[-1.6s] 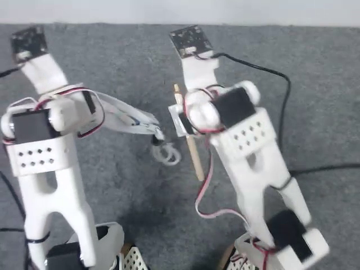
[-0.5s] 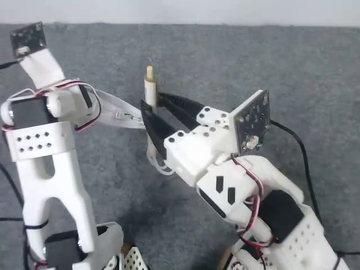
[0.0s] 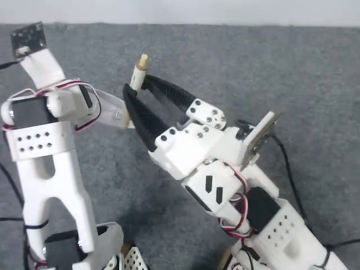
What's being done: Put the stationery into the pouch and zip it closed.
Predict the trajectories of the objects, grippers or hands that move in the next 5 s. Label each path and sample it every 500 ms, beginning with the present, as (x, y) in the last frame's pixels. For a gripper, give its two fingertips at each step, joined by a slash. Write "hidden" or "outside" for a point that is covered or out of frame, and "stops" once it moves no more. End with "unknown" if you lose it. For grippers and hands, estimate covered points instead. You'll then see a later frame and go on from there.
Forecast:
beige pen with white label: (134, 93) (126, 101) (119, 109) (117, 114) (119, 116) (120, 118) (120, 119) (120, 119) (120, 120) (120, 125) (130, 127)
translucent zipper pouch: (114, 108) (114, 108) (114, 109) (114, 109) (115, 109) (115, 110) (115, 110) (115, 111) (115, 111) (116, 113) (129, 115)
peach and white pen: hidden hidden hidden hidden hidden hidden hidden hidden hidden (125, 131) (134, 131)
left gripper: (80, 90)/(83, 88) (80, 90)/(83, 88) (80, 90)/(83, 88) (80, 90)/(83, 88) (80, 90)/(83, 88) (80, 90)/(83, 88) (80, 90)/(83, 88) (80, 90)/(83, 88) (80, 90)/(83, 89) (82, 90)/(85, 89) (105, 88)/(108, 87)
right gripper: (125, 84)/(144, 78) (116, 95)/(131, 87) (107, 106)/(118, 96) (111, 117)/(124, 104) (123, 129)/(141, 110) (135, 141)/(157, 119) (142, 151)/(162, 133) (141, 140)/(159, 124) (140, 141)/(155, 129) (144, 151)/(152, 143) (149, 166)/(156, 156)

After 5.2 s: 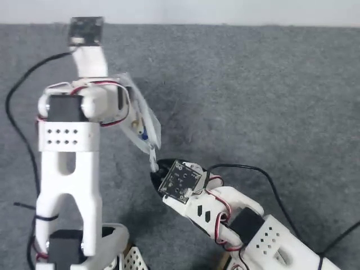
beige pen with white label: (137, 127) (170, 124) (198, 123) (200, 118) (210, 114) stops
translucent zipper pouch: (137, 115) (173, 122) (203, 125) (206, 121) (220, 113) (221, 113) (220, 115) (216, 116) (213, 112) stops
green and white glue stick: hidden hidden (174, 123) (175, 121) (188, 127) hidden hidden hidden hidden hidden hidden
peach and white pen: (140, 130) (168, 127) (191, 124) (194, 121) (202, 118) (203, 119) (203, 119) hidden hidden hidden hidden
left gripper: (119, 87)/(123, 87) (144, 87)/(160, 92) (153, 82)/(180, 92) (145, 110)/(168, 133) (172, 130)/(190, 166) (184, 124)/(203, 160) (198, 121)/(211, 149) (207, 124)/(212, 136) (204, 123)/(211, 131) stops
right gripper: (151, 171)/(157, 161) (151, 171)/(158, 161) (159, 167)/(166, 157) (182, 157)/(194, 150) (206, 139)/(220, 133) (208, 140)/(222, 133) (206, 143)/(220, 137) (210, 139)/(224, 133) (221, 122)/(235, 117) (229, 113)/(242, 109) (242, 97)/(253, 95)

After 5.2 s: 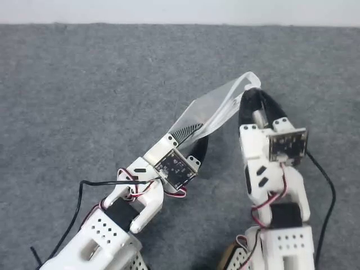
beige pen with white label: (210, 115) (210, 115) (211, 115) (211, 116) (211, 115) (214, 122) (222, 146) stops
translucent zipper pouch: (212, 111) (212, 110) (212, 109) (215, 113) (210, 112) (209, 124) (217, 164) stops
peach and white pen: hidden hidden hidden (205, 122) hidden hidden (221, 160) stops
left gripper: (203, 124)/(209, 130) (203, 124)/(208, 130) (200, 123)/(207, 130) (191, 123)/(208, 136) (179, 119)/(202, 133) (158, 118)/(185, 128) (139, 112)/(166, 117) (128, 105)/(135, 106) (99, 106)/(101, 106) (100, 124)/(103, 124) (107, 152)/(110, 153)
right gripper: (247, 90)/(256, 88) (262, 74)/(271, 73) (265, 70)/(276, 69) (274, 82)/(300, 81) (276, 89)/(308, 88) (275, 92)/(307, 91) (269, 96)/(295, 95) (257, 97)/(264, 97) (261, 109)/(265, 110) (265, 131)/(269, 131) (259, 152)/(263, 152)

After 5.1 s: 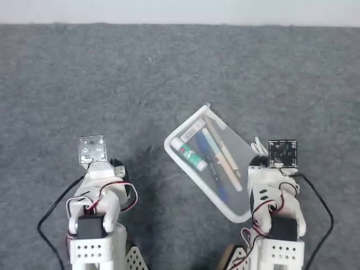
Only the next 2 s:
left gripper: (108, 158)/(112, 159) (110, 167)/(114, 167) stops
right gripper: (258, 156)/(262, 156) (254, 180)/(258, 179) stops

